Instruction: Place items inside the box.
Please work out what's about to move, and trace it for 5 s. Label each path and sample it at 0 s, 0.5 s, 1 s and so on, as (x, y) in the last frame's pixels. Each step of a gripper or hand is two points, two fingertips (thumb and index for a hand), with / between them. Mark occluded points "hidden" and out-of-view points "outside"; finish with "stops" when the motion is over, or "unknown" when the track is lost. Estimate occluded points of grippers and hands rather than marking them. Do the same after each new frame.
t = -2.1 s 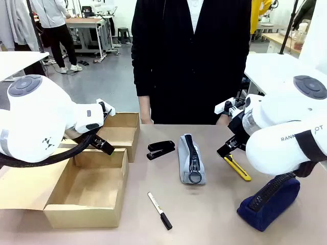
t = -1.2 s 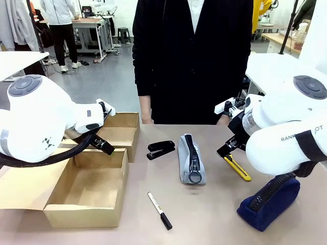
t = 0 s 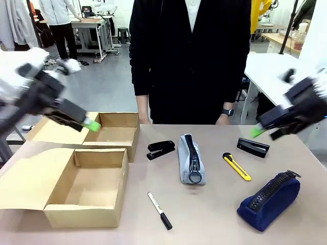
navy blue pencil case: (269, 202) (269, 202) (269, 202) (269, 202) (269, 202) (269, 202) (244, 166) (209, 122) (182, 108) (153, 117) (124, 127)
hand on the left: (151, 127)/(147, 135) (151, 127)/(147, 135) (152, 127)/(148, 135) (152, 127)/(148, 135) (150, 126)/(146, 133) (148, 125)/(144, 131) (156, 118)/(154, 126) (171, 108)/(169, 116) (175, 101)/(173, 105) (150, 108)/(145, 112) (125, 116)/(118, 118)
hand on the right: (215, 127)/(219, 135) (214, 127)/(217, 135) (214, 126)/(217, 134) (213, 112)/(212, 120) (231, 138)/(233, 153) (253, 173)/(261, 197) (240, 152)/(242, 171) (207, 109)/(201, 118) (186, 97)/(182, 102) (195, 109)/(193, 115) (204, 120)/(205, 128)
robot's left gripper: (95, 130)/(83, 129) outside outside outside stops
robot's right gripper: (271, 138)/(252, 133) outside outside outside outside outside outside outside (318, 146)/(306, 141) (297, 139)/(288, 140) (268, 136)/(263, 142)

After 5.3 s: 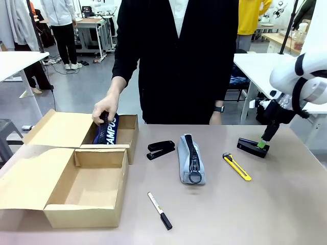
black stapler: (253, 148) (253, 148) (253, 148) (253, 145) (256, 145) (286, 144) (312, 152) (281, 143) (284, 147) (310, 156) (262, 135)
white marker with black cap: (160, 211) (160, 211) (160, 211) (160, 211) (160, 211) (160, 211) (160, 211) (160, 211) (160, 211) (157, 153) (121, 118)
hand on the left: (110, 120)/(101, 122) (110, 129)/(102, 131) (123, 107)/(111, 111) (133, 122)/(128, 130) (132, 125)/(128, 132) (141, 124)/(136, 132) (168, 100)/(168, 110) (173, 170)/(170, 184) (167, 213)/(171, 229) (165, 157)/(166, 168) (127, 119)/(122, 124)
hand on the right: (209, 128)/(212, 136) (204, 126)/(207, 134) (201, 126)/(205, 134) (200, 125)/(204, 133) (204, 126)/(208, 134) (206, 127)/(210, 135) (214, 127)/(217, 135) (217, 126)/(221, 133) (219, 123)/(221, 129) (217, 125)/(221, 133) (216, 127)/(219, 135)
robot's right gripper: (264, 140)/(259, 146) (253, 144)/(250, 153) (251, 151)/(250, 153) (253, 150)/(253, 150) (255, 149)/(253, 152) (284, 140)/(279, 139) (317, 159)/(311, 158) (285, 149)/(278, 146) (289, 154)/(278, 148) (313, 161)/(301, 154) (265, 142)/(253, 137)

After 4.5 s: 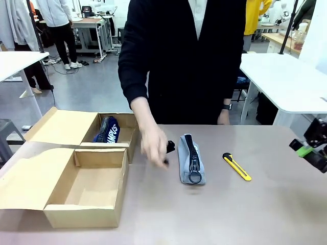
black stapler: (310, 156) (262, 135) (152, 151) (152, 151) (137, 156) (117, 161) (98, 167) (86, 179) (79, 197) stops
white marker with black cap: (157, 153) (121, 118) hidden (120, 137) (120, 137) (120, 137) (120, 137) (120, 137) (120, 137) (120, 137) hidden
hand on the left: (165, 157)/(166, 168) (127, 119)/(122, 124) (123, 134)/(118, 137) (147, 112)/(143, 116) (158, 107)/(155, 113) outside outside outside outside outside outside
hand on the right: (217, 125)/(221, 133) (216, 127)/(219, 135) outside outside outside outside outside outside (205, 128)/(208, 136) (208, 127)/(212, 135) (206, 118)/(206, 125)
robot's right gripper: (313, 161)/(301, 154) (265, 142)/(253, 137) (153, 155)/(140, 152) (154, 151)/(141, 148) (129, 156)/(115, 155) (103, 169)/(89, 170) (96, 173)/(83, 175) (97, 170)/(75, 173) (99, 168)/(67, 171) (92, 169)/(57, 171) (128, 159)/(92, 159)

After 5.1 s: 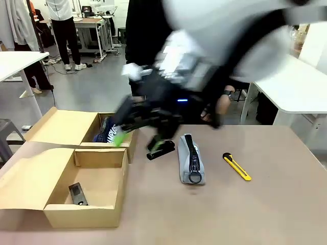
yellow utility knife: (237, 167) (236, 161) (234, 146) (209, 118) (173, 100) (124, 117) (128, 136) stops
hand on the left: outside (149, 125)/(145, 133) (151, 124)/(147, 132) (168, 110)/(170, 120) (165, 100)/(174, 103) (118, 114)/(124, 119) (124, 123)/(118, 132) (160, 100)/(161, 105) (142, 123)/(136, 131) stops
hand on the right: (204, 113)/(203, 119) outside (226, 136)/(232, 144) (203, 113)/(204, 118) (184, 91)/(178, 95) (205, 117)/(205, 122) (215, 126)/(218, 134) (207, 127)/(211, 135) (201, 126)/(205, 134) (203, 126)/(206, 134) (204, 127)/(207, 135)
robot's right gripper: (145, 152)/(112, 147) (181, 147)/(158, 132) (181, 147)/(158, 132) (187, 148)/(167, 131) (197, 145)/(179, 128) (257, 134)/(251, 110) (325, 159)/outside (326, 158)/outside (326, 158)/outside (325, 158)/outside (273, 138)/(251, 124)

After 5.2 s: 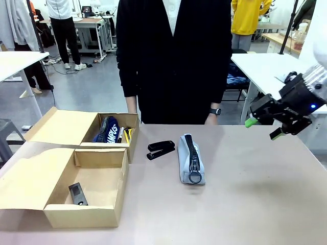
black stapler: (161, 150) (161, 150) (161, 150) (159, 150) (146, 122) (126, 128) hidden hidden (123, 136) stops
hand on the left: (139, 124)/(134, 132) (156, 120)/(153, 128) (170, 129)/(162, 136) (168, 146)/(157, 159) (149, 117)/(148, 126) (127, 123)/(127, 130) (125, 132)/(122, 137) (127, 139)/(122, 143) (129, 139)/(119, 143) (136, 128)/(127, 132) (147, 114)/(143, 115)
hand on the right: (204, 127)/(208, 135) (210, 127)/(214, 135) (214, 127)/(218, 135) (216, 128)/(219, 136) (215, 128)/(218, 136) (214, 129)/(217, 137) (214, 129)/(217, 137) (214, 129)/(217, 137) (212, 128)/(216, 136) outside outside
robot's right gripper: (268, 138)/(245, 126) (251, 138)/(225, 128) (245, 136)/(220, 126) (300, 157)/(276, 138) (288, 158)/(264, 142) (241, 140)/(217, 130) (204, 146)/(181, 143) (201, 153)/(178, 153) (190, 158)/(186, 158) (193, 158)/(186, 158) (193, 152)/(191, 152)

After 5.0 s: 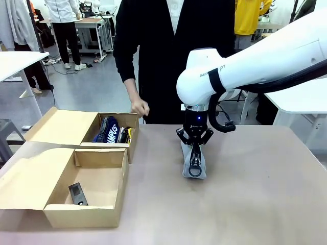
light blue pencil case: (194, 155) (220, 158) (227, 163) (157, 159) (155, 154) (252, 177) (275, 189) (250, 179) (225, 169) (181, 161) (220, 165)
cardboard box with lid: (84, 134) (84, 134) (84, 134) (84, 134) (84, 134) (87, 129) (93, 128) (101, 132) (108, 136) stops
hand on the left: (147, 114)/(143, 115) (135, 123)/(130, 131) (135, 124)/(130, 132) (112, 113)/(110, 122) (90, 103)/(90, 113) (78, 87)/(76, 100) (89, 86)/(85, 99) (111, 97)/(107, 108) (134, 109)/(129, 117) (146, 110)/(142, 115) (144, 124)/(139, 131)
hand on the right: outside (202, 126)/(205, 134) (201, 126)/(204, 134) (152, 115)/(149, 127) (96, 113)/(87, 128) (61, 110)/(51, 134) (71, 111)/(65, 135) (96, 123)/(96, 138) (122, 135)/(127, 140) (160, 120)/(165, 129) (203, 124)/(207, 132)
robot's right gripper: (193, 152)/(191, 152) (221, 155)/(218, 155) (223, 159)/(220, 159) (143, 144)/(141, 144) (145, 145)/(142, 144) (265, 176)/(262, 175) (285, 195)/(282, 194) (284, 195)/(281, 194) (236, 167)/(233, 167) (172, 154)/(169, 154) (216, 160)/(214, 160)

